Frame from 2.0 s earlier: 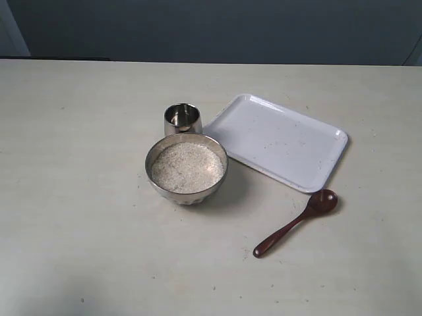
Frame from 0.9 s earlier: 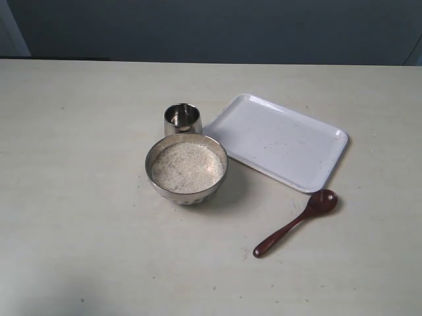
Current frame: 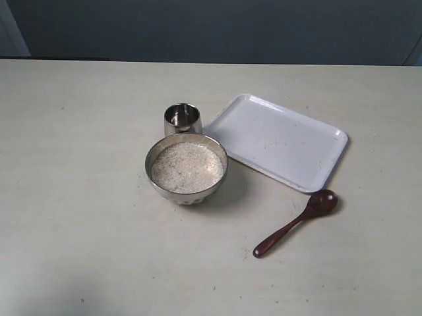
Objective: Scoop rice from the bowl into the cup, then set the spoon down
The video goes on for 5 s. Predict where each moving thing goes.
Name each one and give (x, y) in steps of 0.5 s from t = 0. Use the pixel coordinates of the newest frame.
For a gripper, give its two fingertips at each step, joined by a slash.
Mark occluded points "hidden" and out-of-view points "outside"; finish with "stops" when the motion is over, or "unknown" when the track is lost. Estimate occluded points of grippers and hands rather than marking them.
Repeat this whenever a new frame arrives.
dark red wooden spoon: (297, 222) (297, 222) (297, 222) (297, 222) (297, 222) (296, 226) (294, 238) (318, 237) (331, 200) (287, 152) (255, 142)
white rectangular tray: (276, 141) (276, 141) (276, 141) (276, 141) (276, 141) (274, 137) (267, 128) stops
black robot gripper: outside outside (278, 199)/(318, 197) (268, 227)/(299, 242) (260, 225)/(289, 242) (263, 240)/(287, 254) (273, 262)/(288, 268) (307, 267)/(323, 269) (346, 239)/(357, 234) (310, 183)/(317, 175) (284, 153)/(287, 144)

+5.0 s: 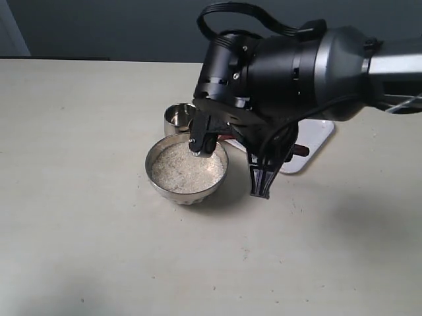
dark red wooden spoon: (255, 142) (226, 160) (227, 144) (225, 146) (225, 148) hidden hidden hidden hidden (229, 154) (234, 148)
black robot gripper: (284, 153)/(287, 144) (254, 155)/(251, 147) (255, 135)/(251, 128) (252, 138)/(249, 131) (252, 140)/(248, 133) (251, 145)/(248, 137) (250, 151)/(248, 143) (250, 157)/(248, 149) (252, 165)/(250, 157) (256, 162)/(255, 153) (263, 155)/(264, 146)

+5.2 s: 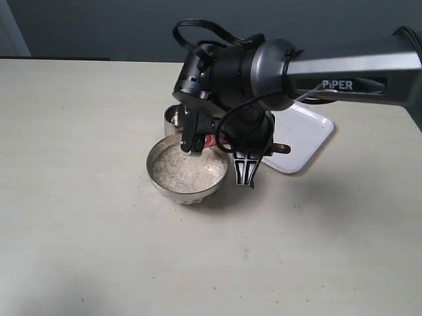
dark red wooden spoon: (237, 144) (227, 115) (220, 104) (216, 99) (216, 97) (215, 97) (215, 98) (217, 82) (235, 77) (264, 98) (272, 124)
black robot gripper: (266, 151)/(268, 143) (257, 126)/(260, 118) (249, 115)/(251, 107) (245, 108)/(247, 101) (244, 107)/(246, 99) (243, 107)/(245, 99) (243, 108)/(245, 100) (246, 95)/(248, 88) (262, 94)/(266, 87) (288, 120)/(293, 114) (291, 146)/(296, 140)

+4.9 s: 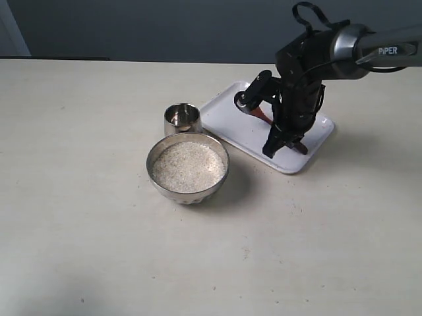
black robot gripper: (291, 145)/(296, 140) (292, 148)/(299, 140) (301, 144)/(316, 131) (339, 99)/(347, 101) outside outside outside outside outside outside outside

